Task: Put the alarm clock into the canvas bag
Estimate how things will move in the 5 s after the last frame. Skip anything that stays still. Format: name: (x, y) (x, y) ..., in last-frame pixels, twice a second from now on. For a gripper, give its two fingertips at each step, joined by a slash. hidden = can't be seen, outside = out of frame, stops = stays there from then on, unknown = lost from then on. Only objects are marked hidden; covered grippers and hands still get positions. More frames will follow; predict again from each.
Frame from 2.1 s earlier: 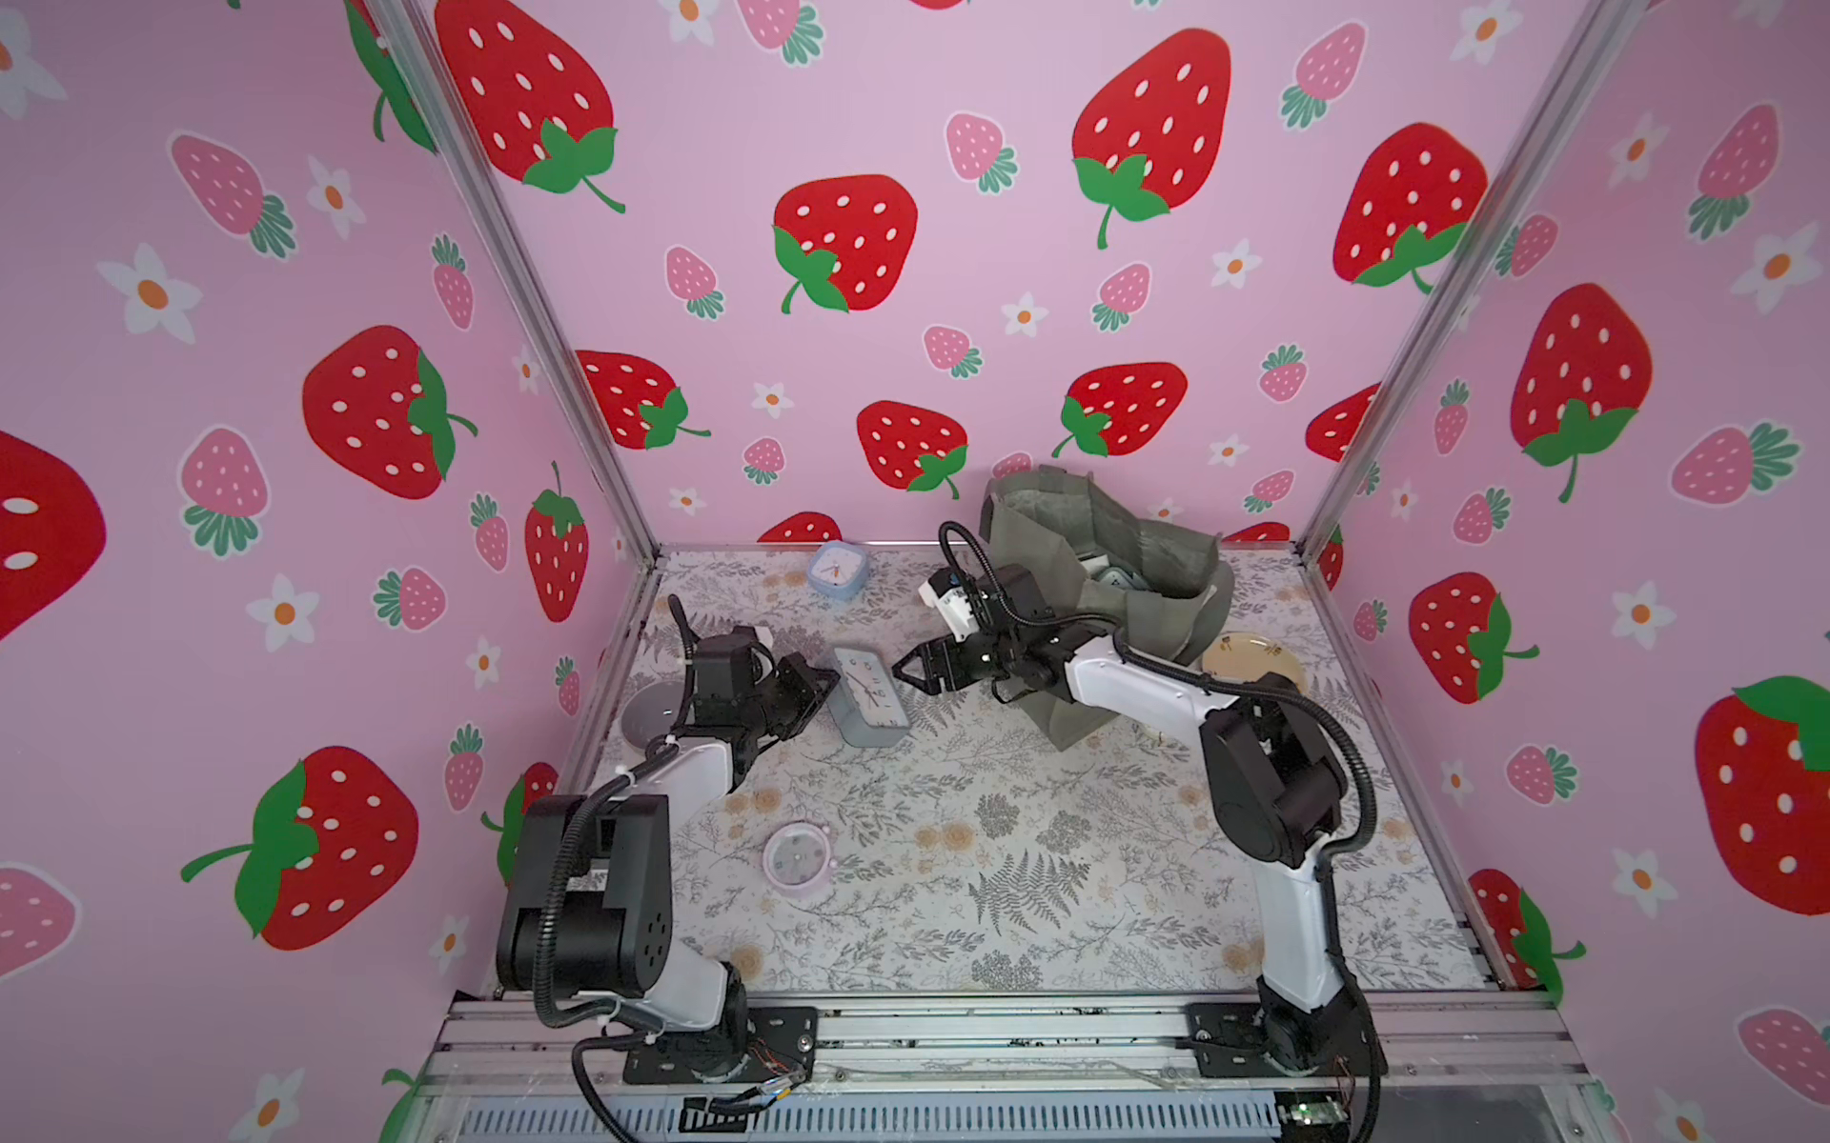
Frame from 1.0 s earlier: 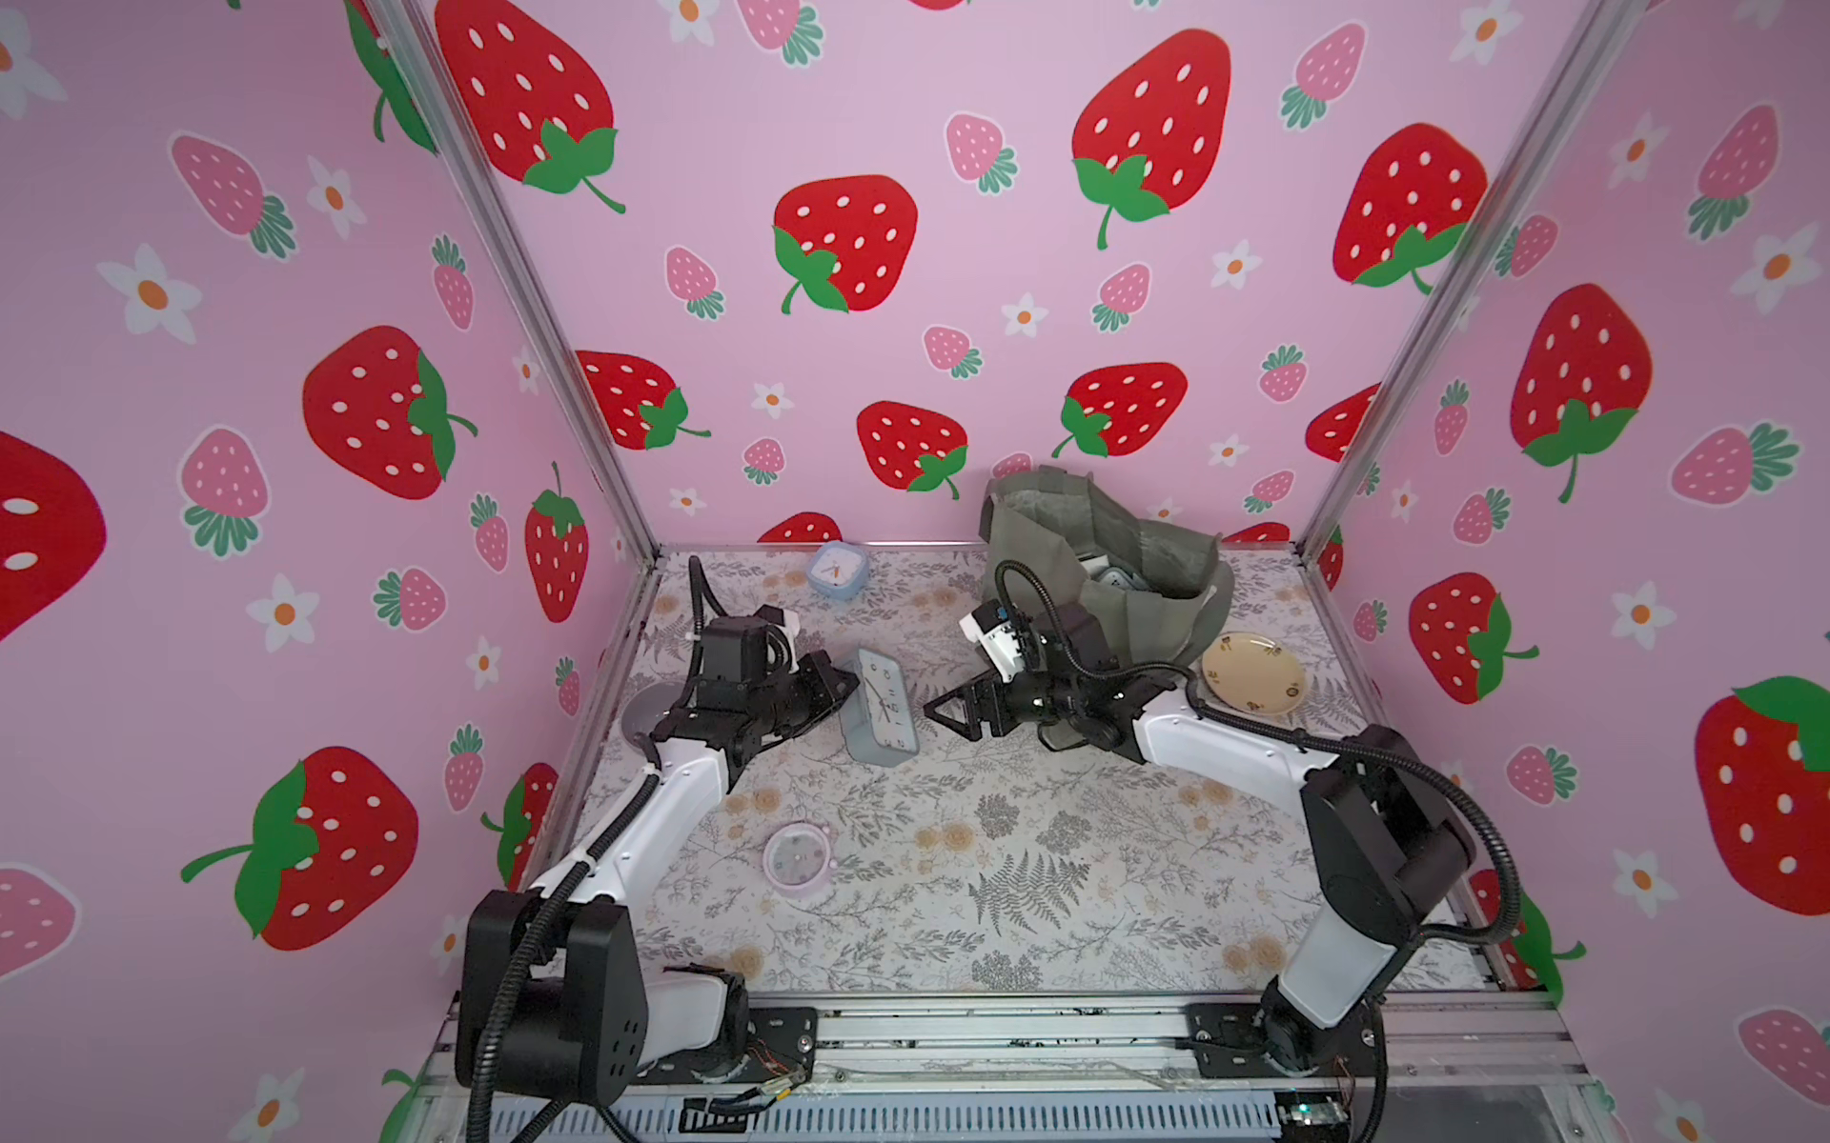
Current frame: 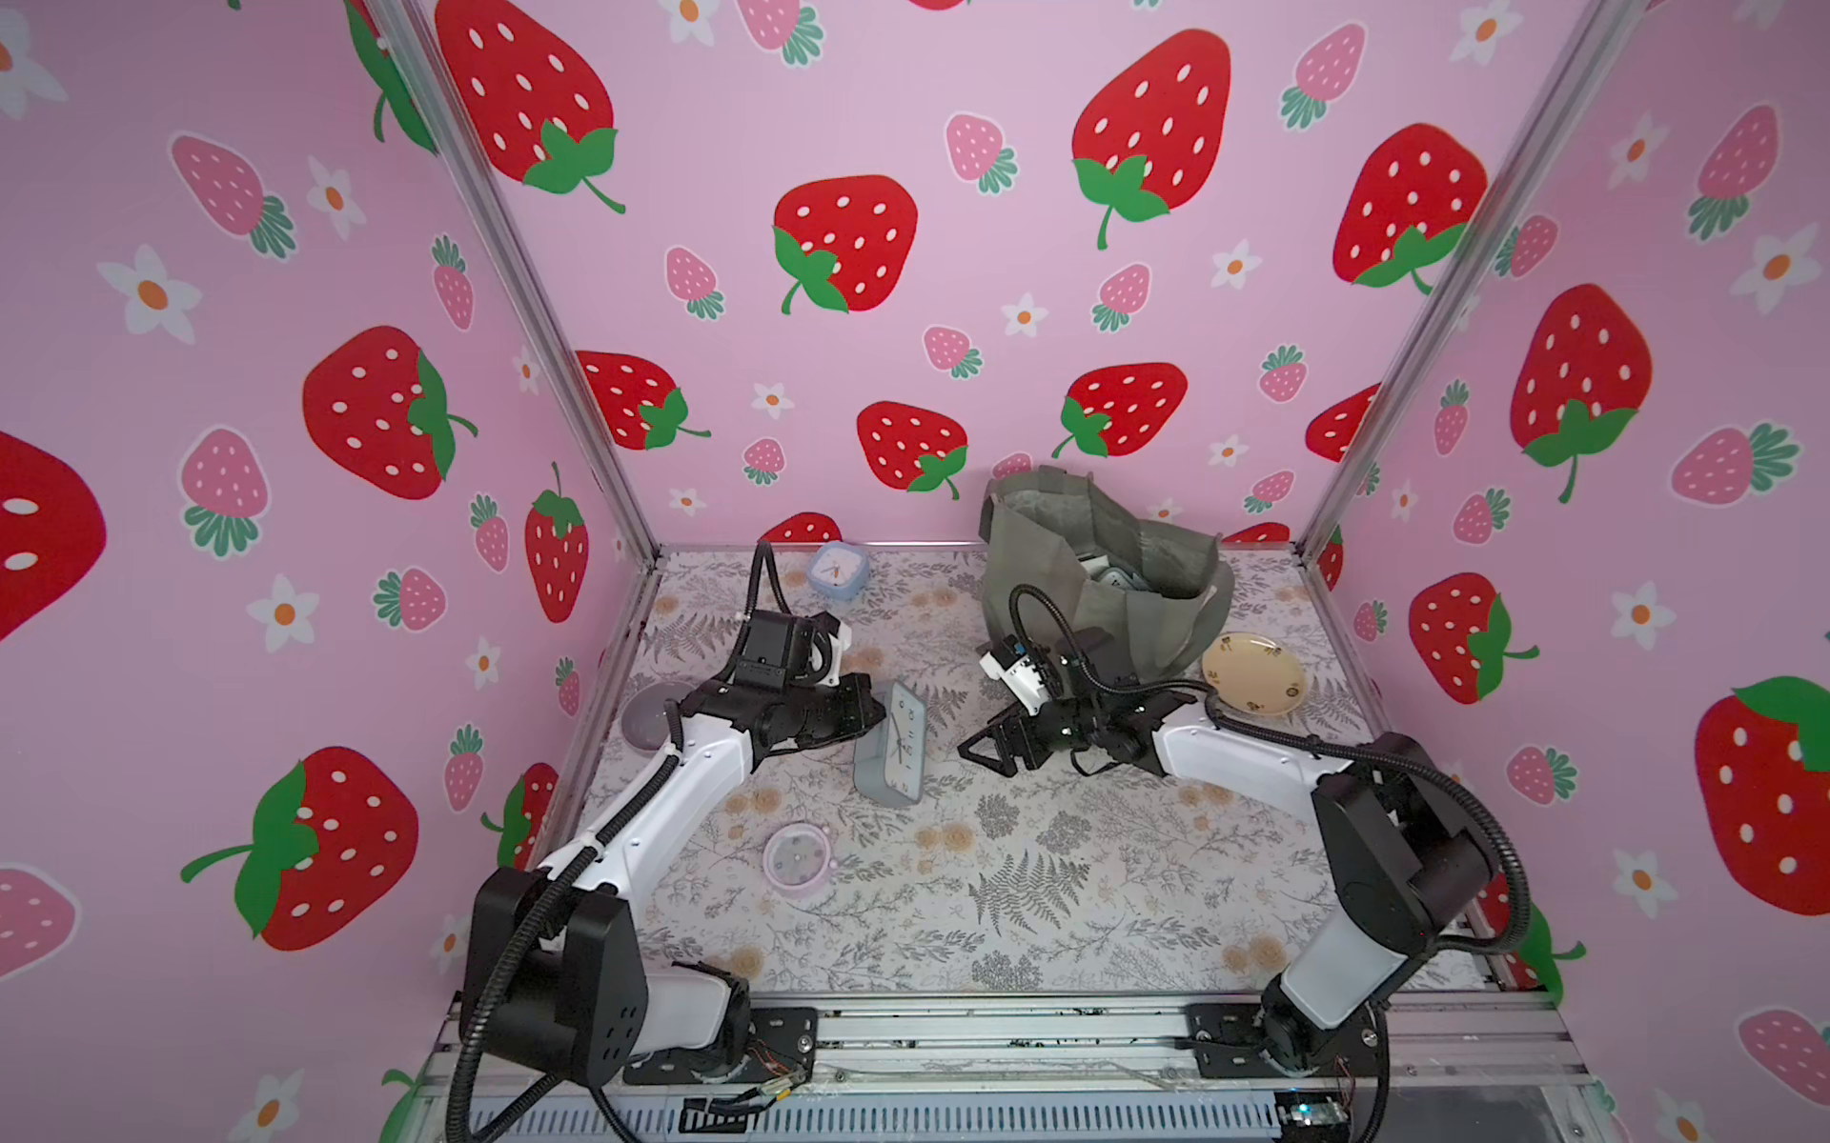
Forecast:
grey square alarm clock: (892, 743) (901, 760) (912, 766) (930, 769) (948, 773) (955, 774) stops
robot's left gripper: (883, 713)/(885, 712) (894, 729)/(896, 729) (909, 729)/(910, 728) (910, 732)/(930, 728) (896, 719)/(926, 714) (902, 742)/(935, 732) (906, 749)/(933, 739) (914, 758)/(939, 748) stops
robot's right gripper: (961, 750)/(989, 727) (969, 764)/(996, 743) (974, 771)/(1000, 751) (979, 768)/(1005, 750) (981, 772)/(1005, 757) (1001, 782)/(1022, 779) (985, 774)/(1008, 782) (982, 778)/(997, 785) stops

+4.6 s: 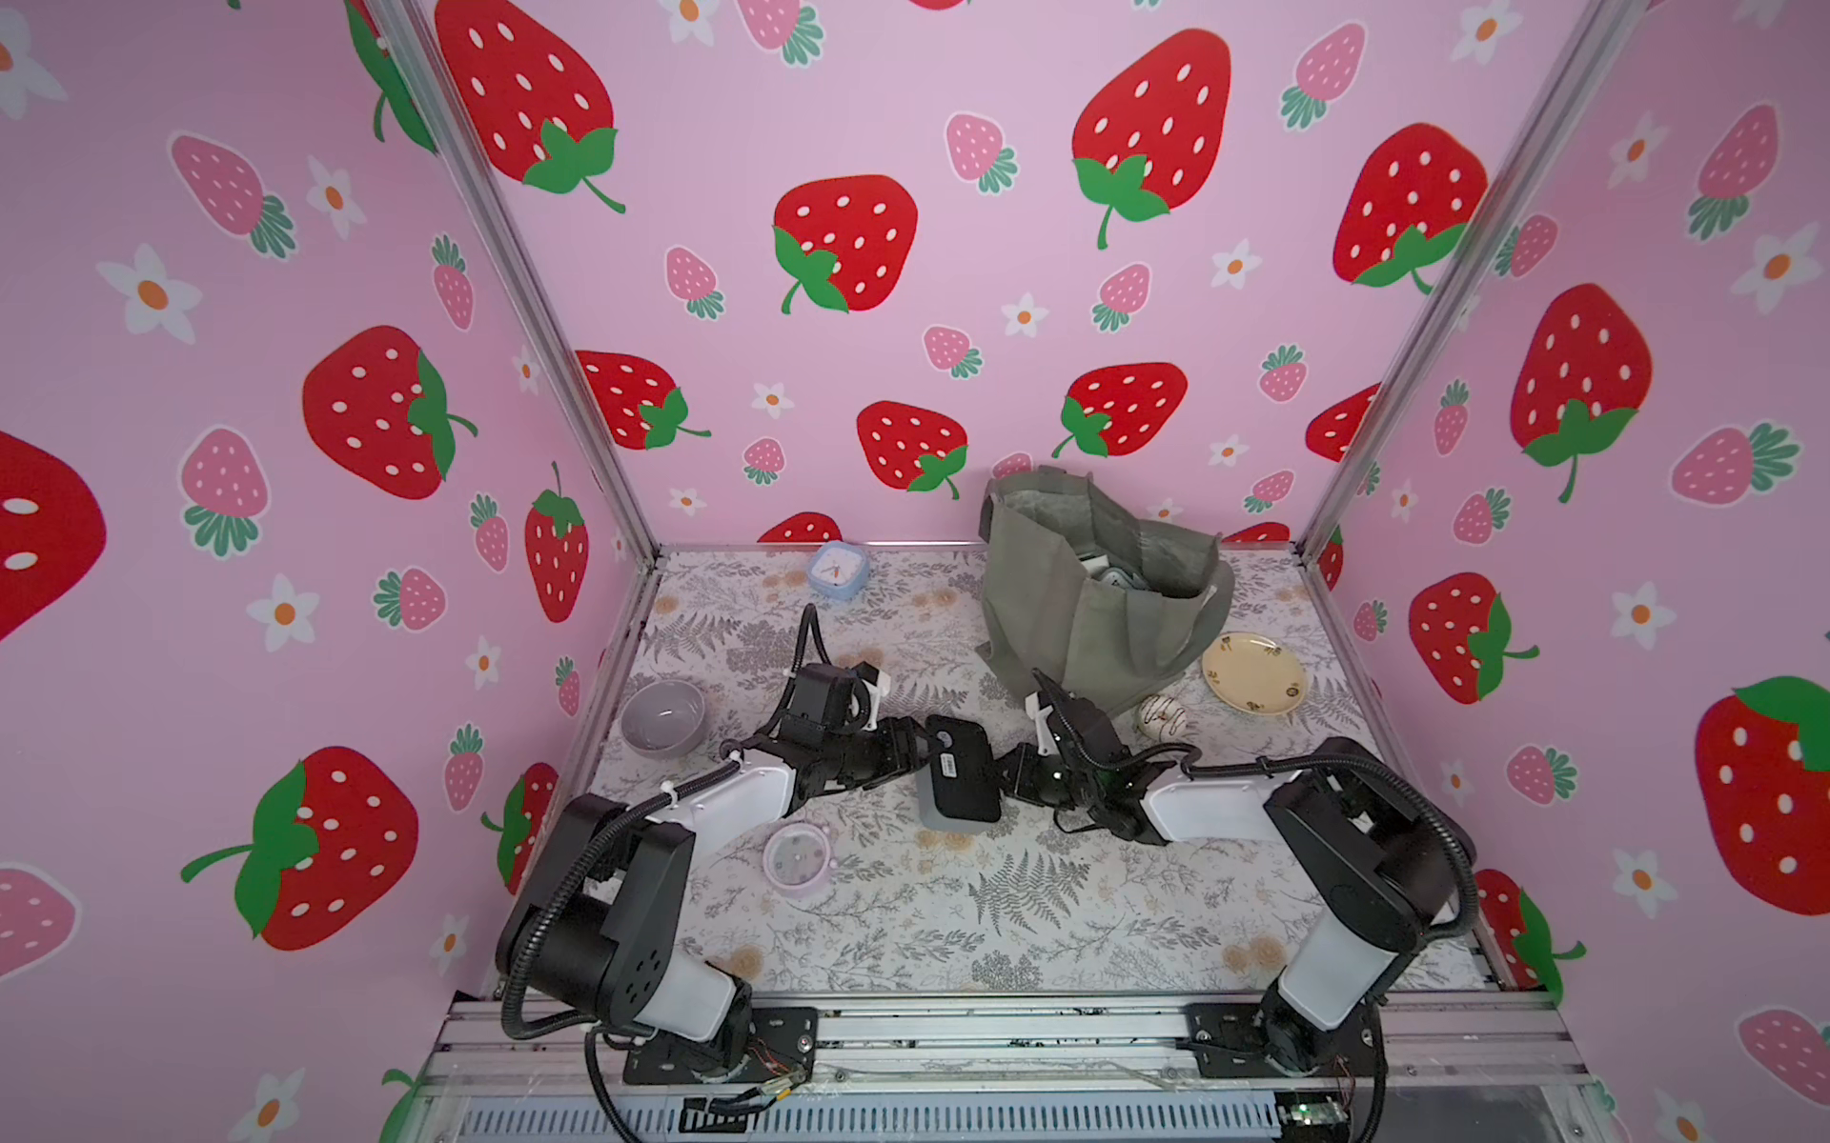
grey square alarm clock: (961, 772) (960, 758) (959, 745) (965, 724) (998, 675) (1004, 683) (1007, 673) (1064, 571) (1121, 469) (1104, 477) (1098, 540)
robot's left gripper: (912, 761)/(942, 748) (922, 767)/(950, 755) (939, 763)/(959, 755) (936, 713)/(963, 727) (969, 661)/(987, 693) (999, 672)/(1007, 703) (1002, 664)/(1008, 702) (926, 617)/(975, 672) (879, 580)/(942, 601) (888, 603)/(946, 617) (884, 605)/(940, 616)
robot's right gripper: (986, 771)/(992, 773) (988, 776)/(993, 778) (984, 760)/(996, 764) (1034, 714)/(1074, 705) (1057, 693)/(1072, 706) (1043, 686)/(1052, 711) (1040, 683)/(1044, 702) (1079, 597)/(1087, 604) (1140, 486)/(1163, 487) (1099, 497)/(1125, 495) (1088, 560)/(1114, 554)

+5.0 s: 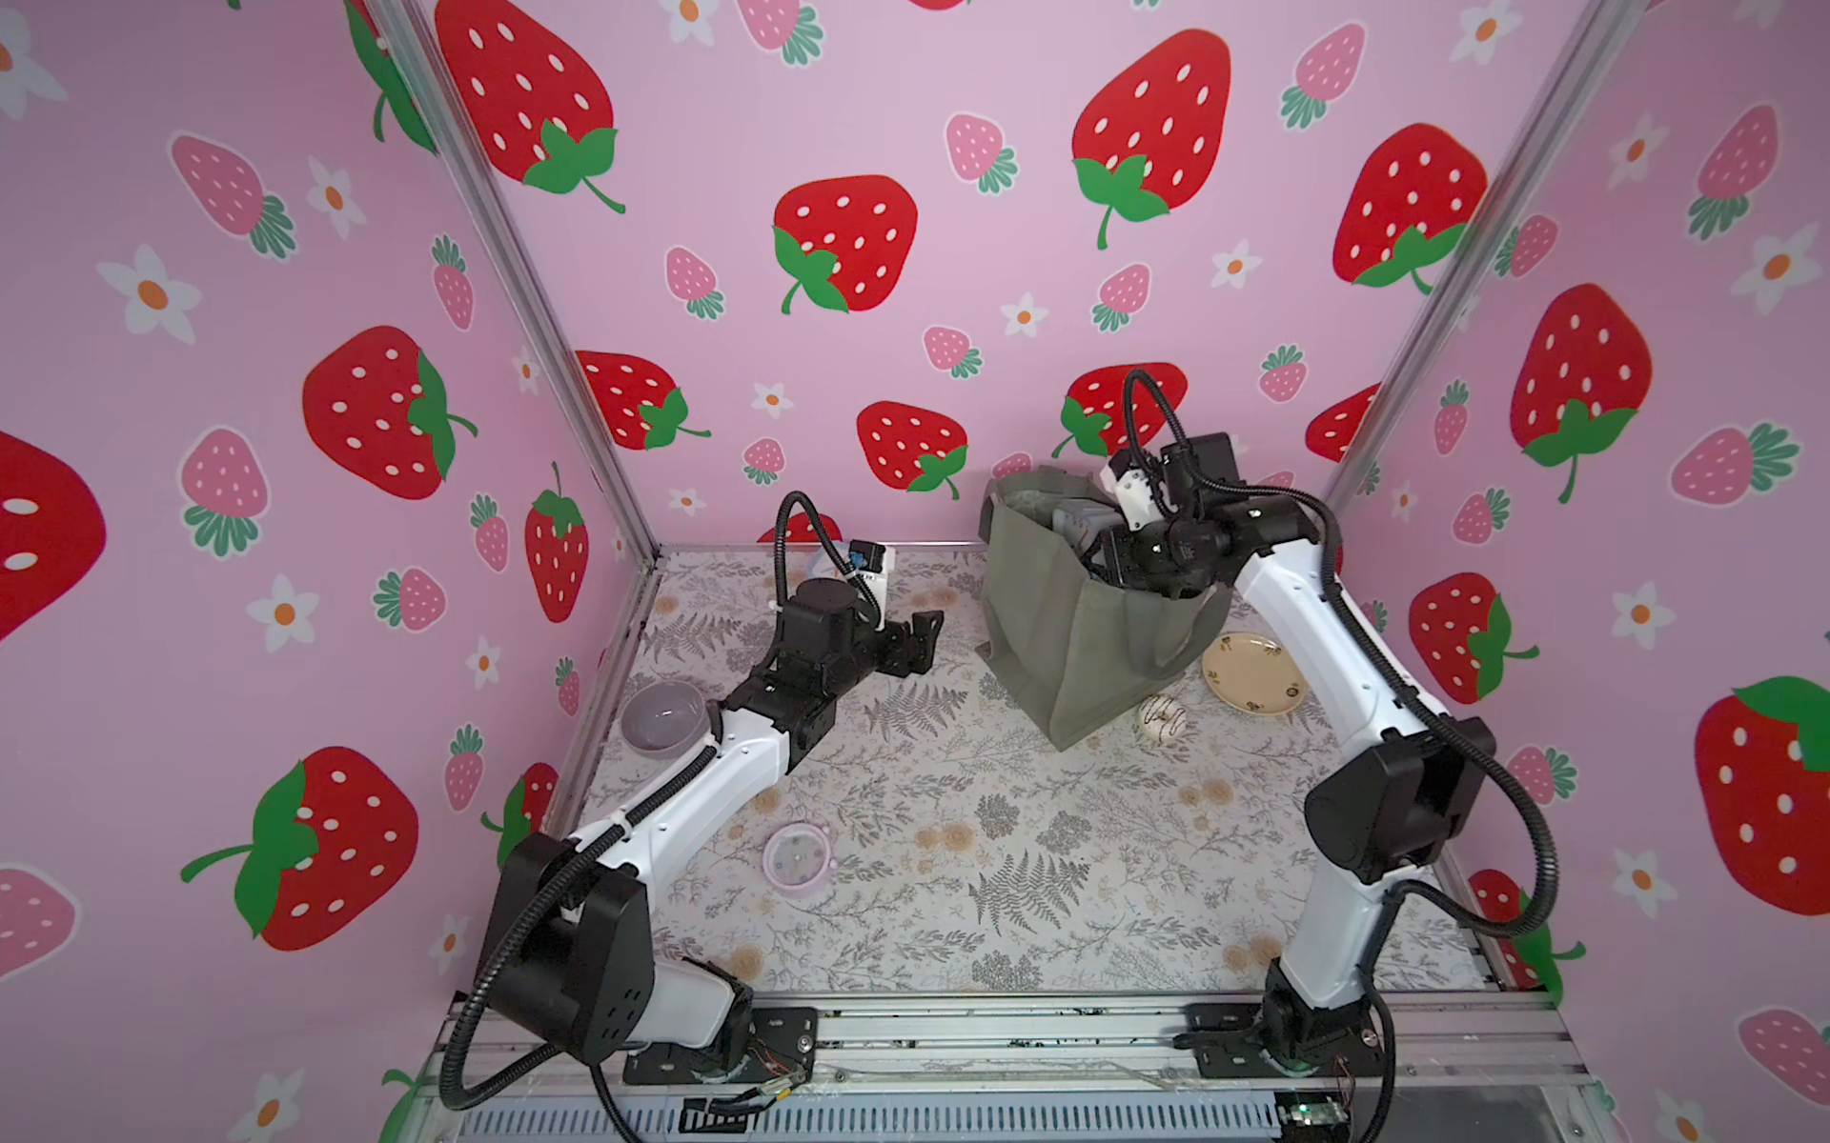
robot's left gripper: (884, 605)/(940, 616) (873, 605)/(930, 612) (835, 614)/(898, 611) (779, 613)/(847, 603) (791, 542)/(850, 552) (807, 548)/(859, 558) (812, 561)/(862, 571) stops
robot's right gripper: (1088, 560)/(1114, 554) (1077, 600)/(1130, 597) (1115, 551)/(1182, 549) (1094, 576)/(1158, 560) (1019, 607)/(1072, 578) (973, 606)/(1024, 580) (962, 598)/(1009, 571) (957, 595)/(1002, 567) stops

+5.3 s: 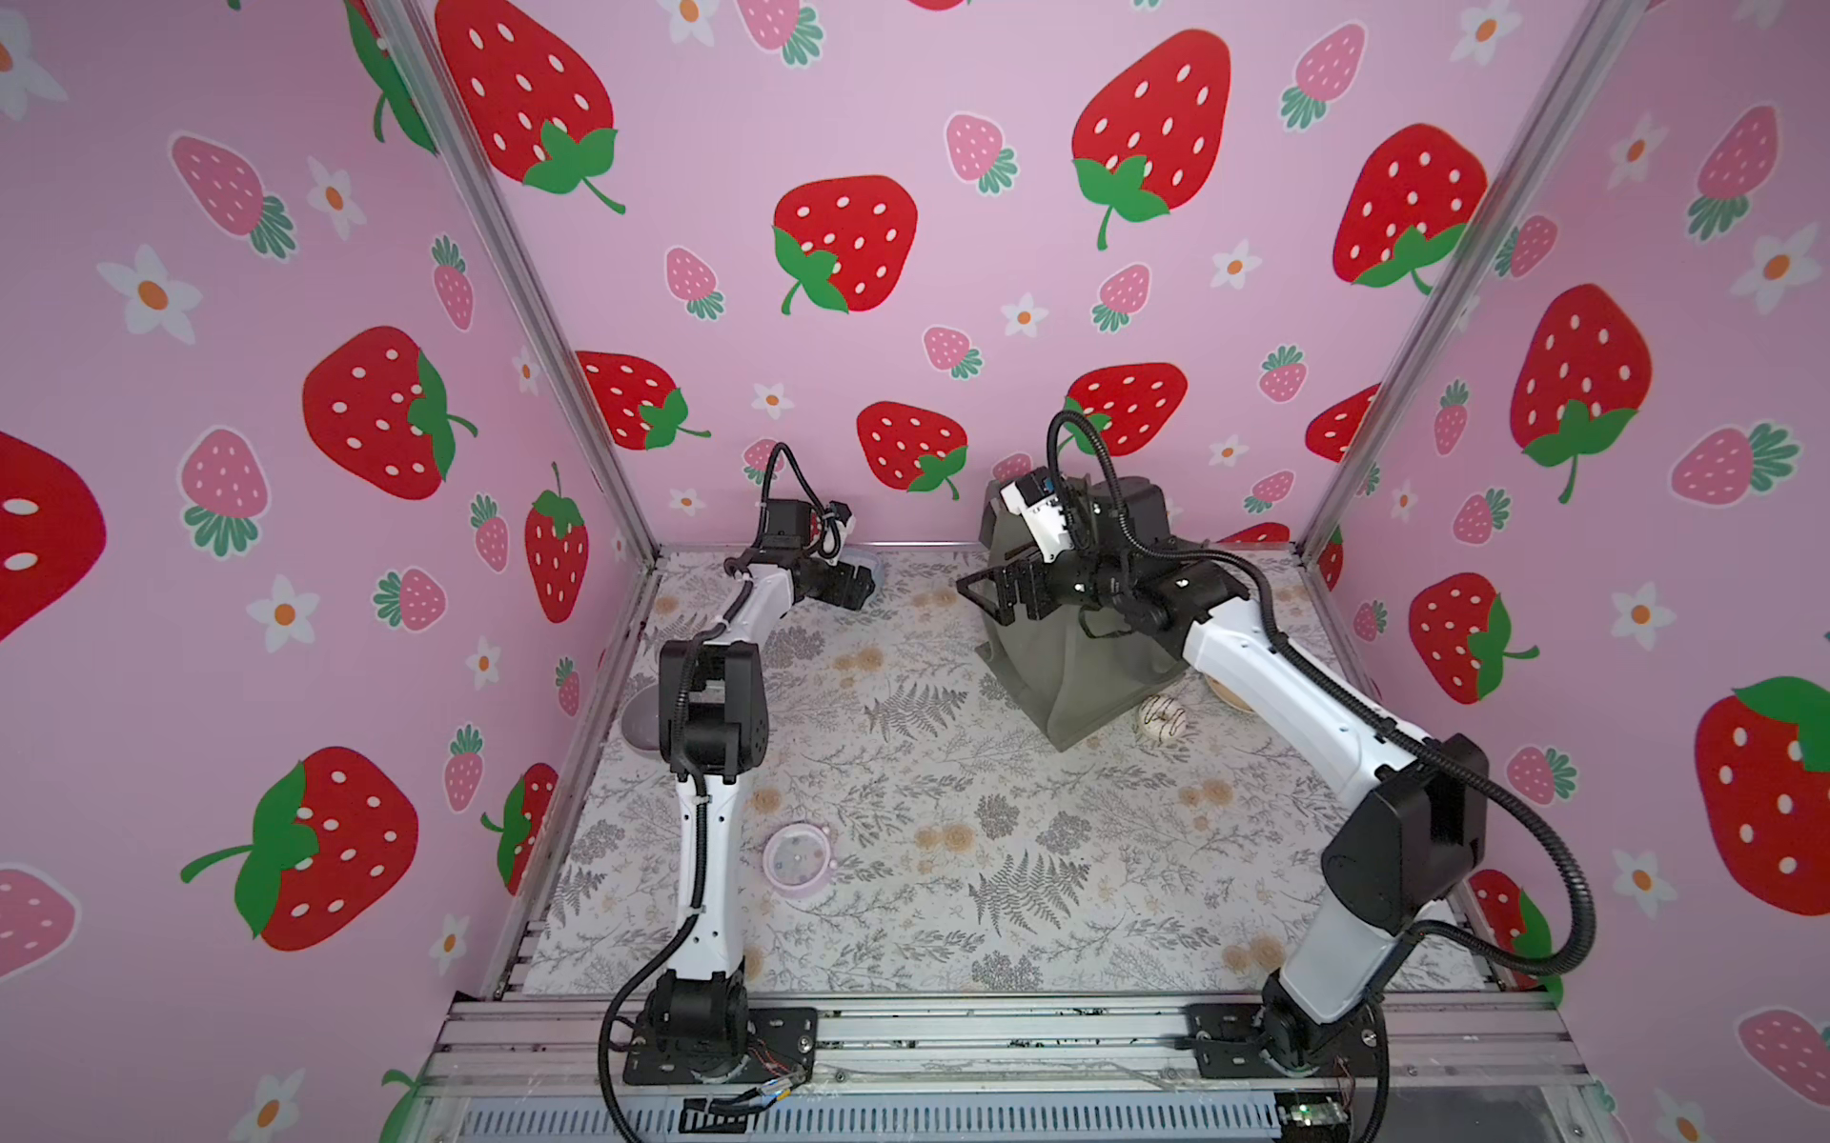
light blue alarm clock: (849, 574) (906, 560) (962, 569) (989, 584) (996, 588) (1002, 591) (1052, 519) (1099, 456) (1090, 505) (1081, 554) hidden
robot's left gripper: (829, 571)/(875, 586) (858, 550)/(907, 577) (933, 546)/(977, 605) (964, 564)/(1000, 632) (972, 570)/(1006, 640) (976, 565)/(1011, 637) (937, 544)/(991, 602) (913, 553)/(975, 594) (827, 576)/(903, 585) (785, 688)/(863, 685) (784, 705)/(862, 700)
robot's right gripper: (958, 586)/(1004, 559) (974, 595)/(1019, 577) (1038, 576)/(1063, 580) (1036, 584)/(1045, 590) (1029, 595)/(1032, 602) (1027, 597)/(1031, 601) (1089, 504)/(1103, 504) (1097, 481)/(1123, 478) (1084, 530)/(1109, 524) (1067, 583)/(1124, 565) (1101, 522)/(1169, 513)

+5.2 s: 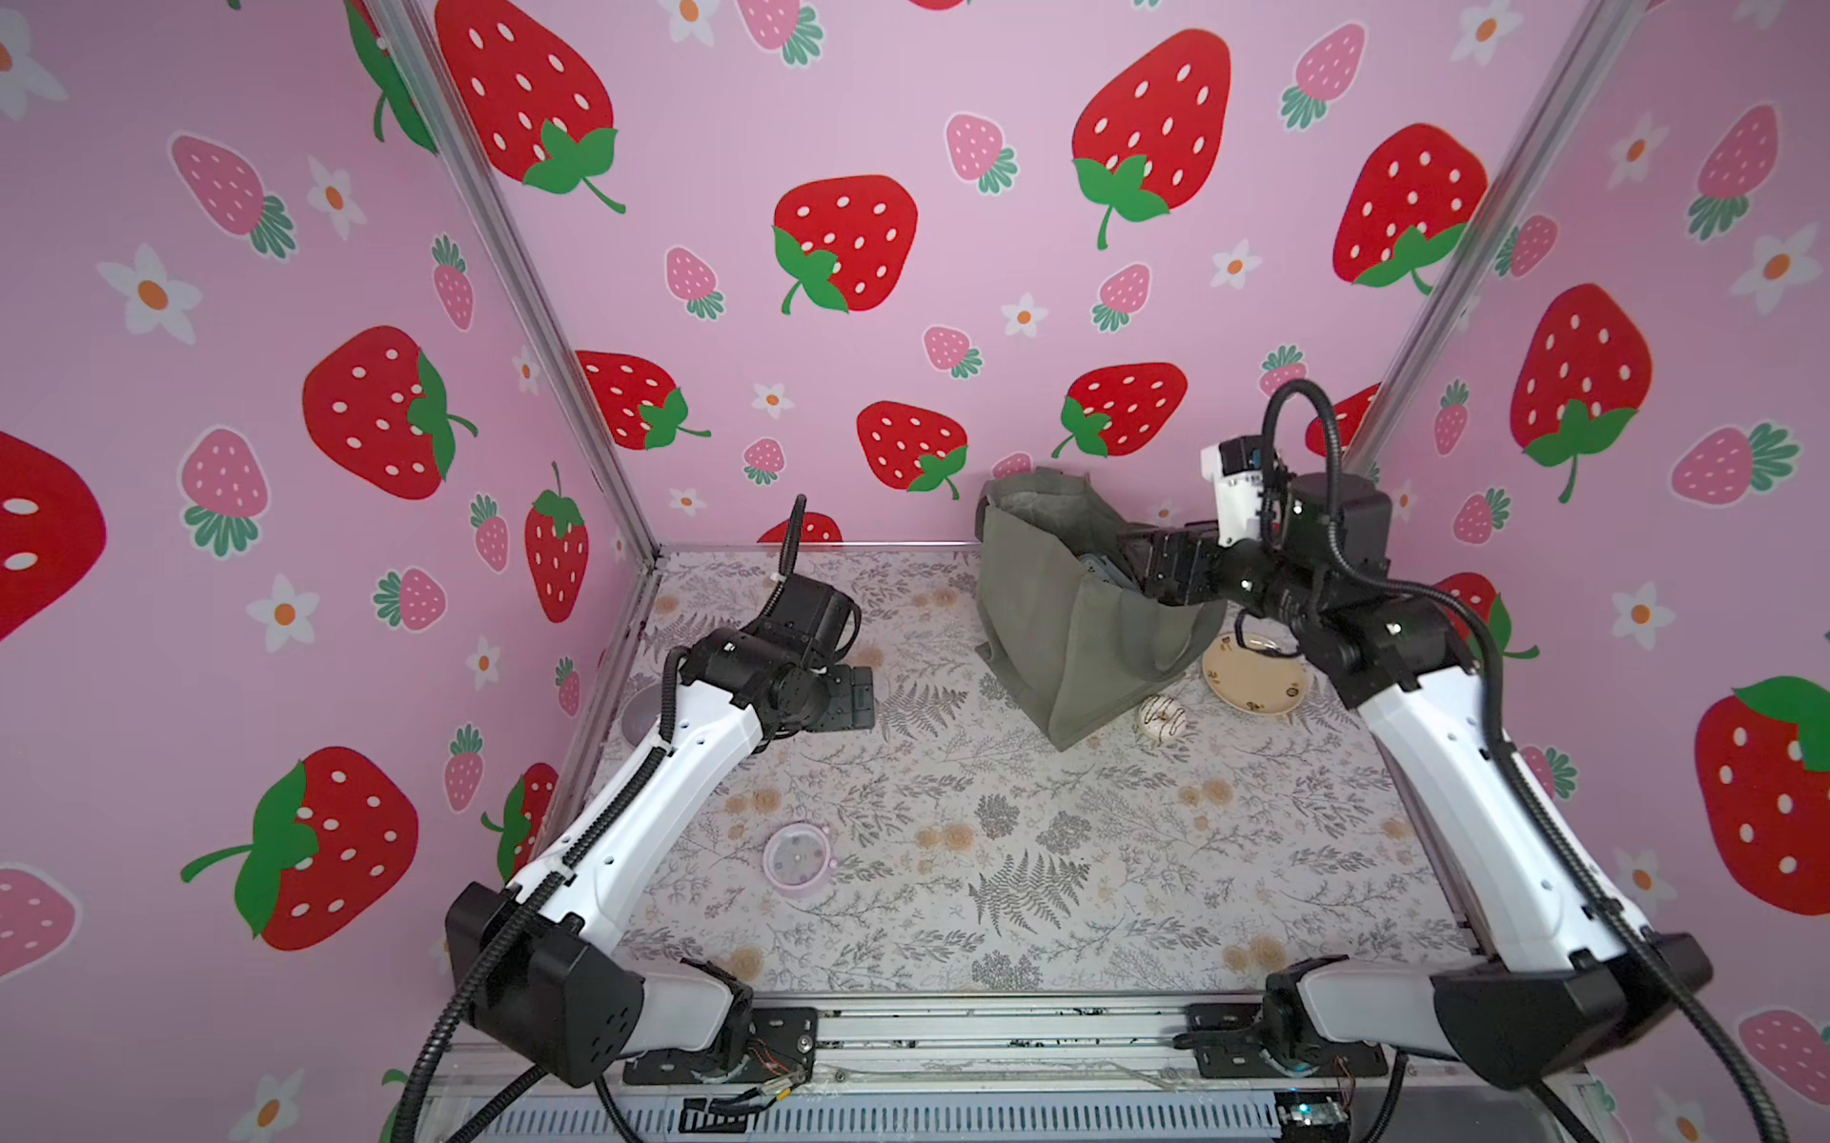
pink round alarm clock: (798, 860) (798, 860) (798, 860) (798, 860) (798, 860) (799, 855) (826, 815) (926, 718) (1000, 670) (1034, 694) (1061, 651)
robot's left gripper: (780, 712)/(860, 706) (771, 854)/(851, 847) (770, 858)/(846, 848) (765, 861)/(840, 849) (759, 861)/(834, 847) (767, 867)/(832, 854) (794, 805)/(857, 794) (906, 665)/(969, 683) (994, 651)/(1044, 706) (1027, 666)/(1067, 729) (1004, 639)/(1060, 707)
robot's right gripper: (1116, 540)/(1182, 531) (1047, 690)/(1086, 667) (1029, 704)/(1064, 678) (1026, 706)/(1061, 680) (1026, 707)/(1062, 680) (1028, 712)/(1063, 685) (1024, 711)/(1058, 689) (1029, 693)/(1061, 680) (1051, 667)/(1074, 656) (1041, 684)/(1058, 678) (1059, 637)/(1078, 631)

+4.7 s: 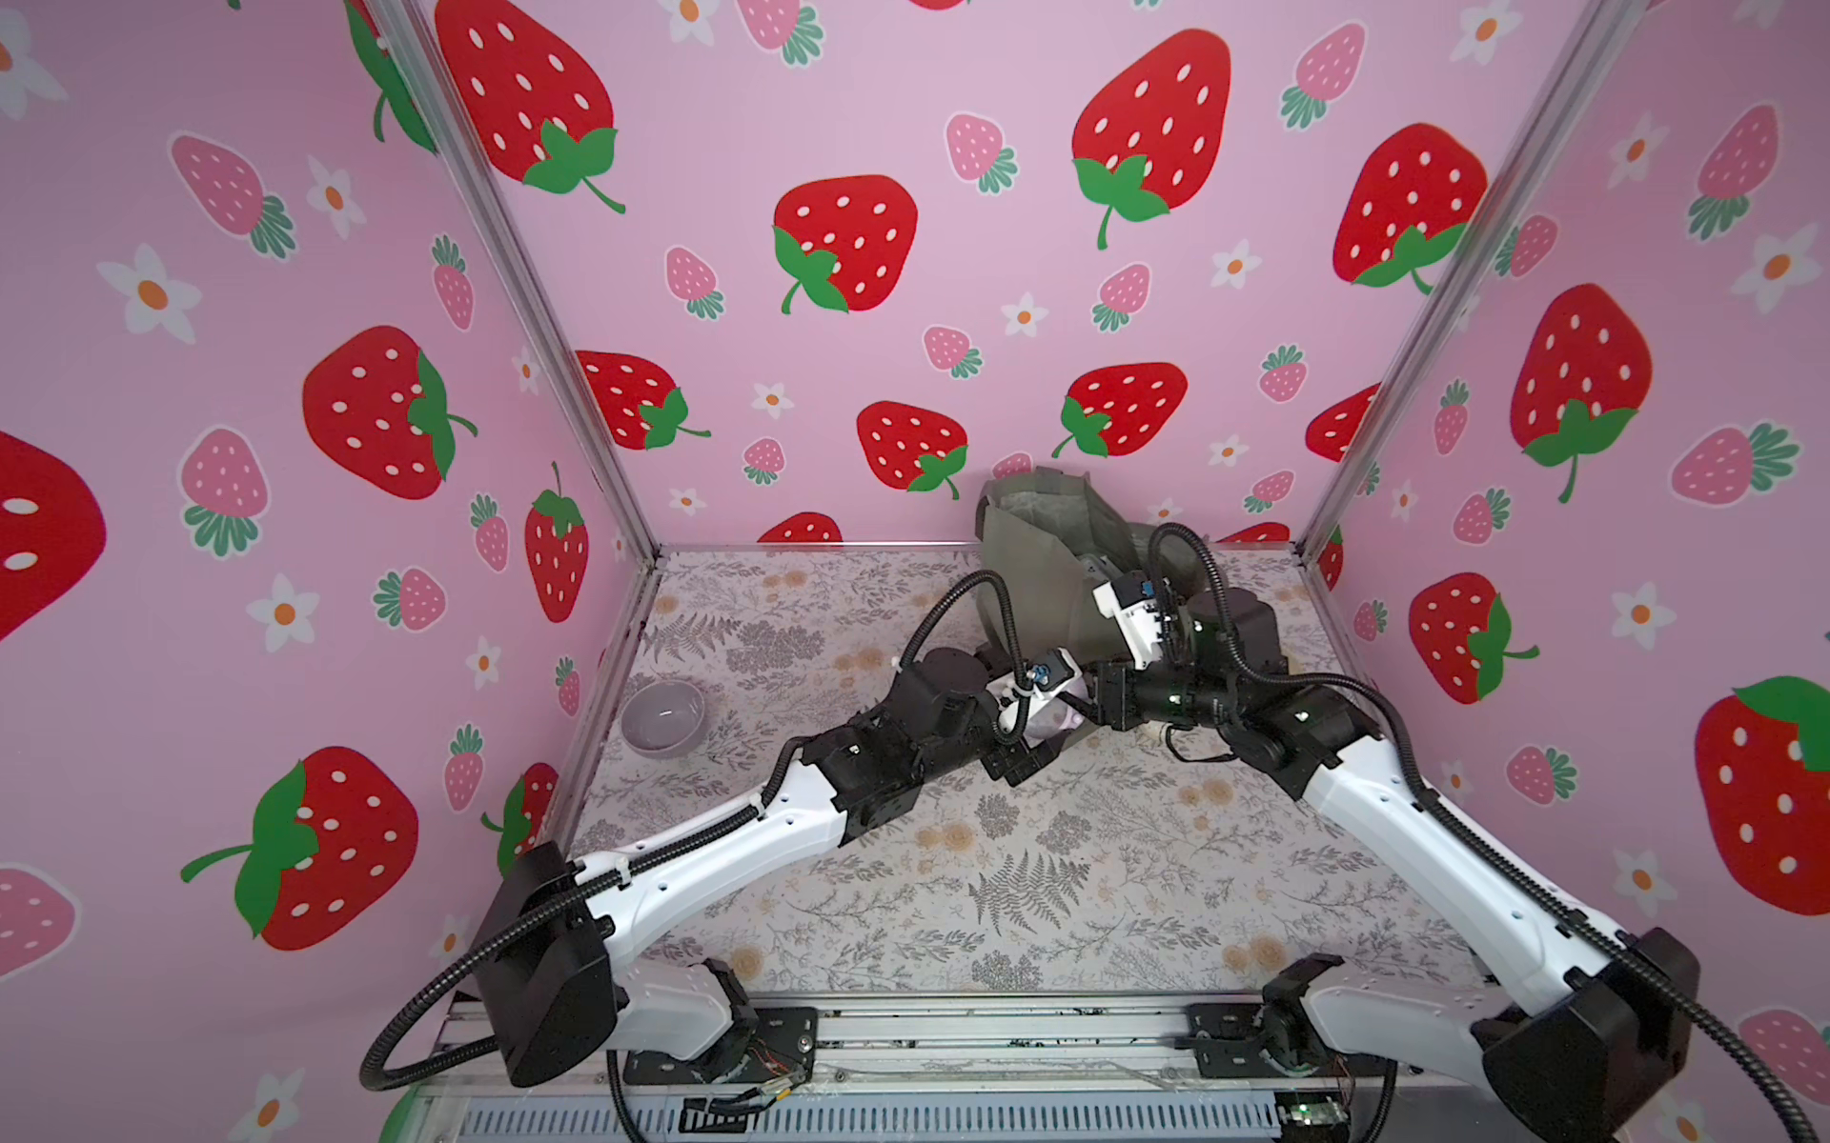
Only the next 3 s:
pink round alarm clock: (1049, 706) (1074, 590) (1098, 500) (1092, 537) hidden hidden hidden
robot's left gripper: (1028, 665)/(1068, 729) (966, 647)/(1026, 709) (947, 671)/(1007, 727) (943, 669)/(1004, 724) (929, 658)/(993, 705) (830, 661)/(907, 681) (756, 702)/(829, 707)
robot's right gripper: (1046, 683)/(1062, 678) (1093, 559)/(1116, 553) (1087, 475)/(1115, 470) (1075, 534)/(1098, 530) (1054, 540)/(1113, 529) (1244, 555)/(1333, 559) (1203, 718)/(1279, 717)

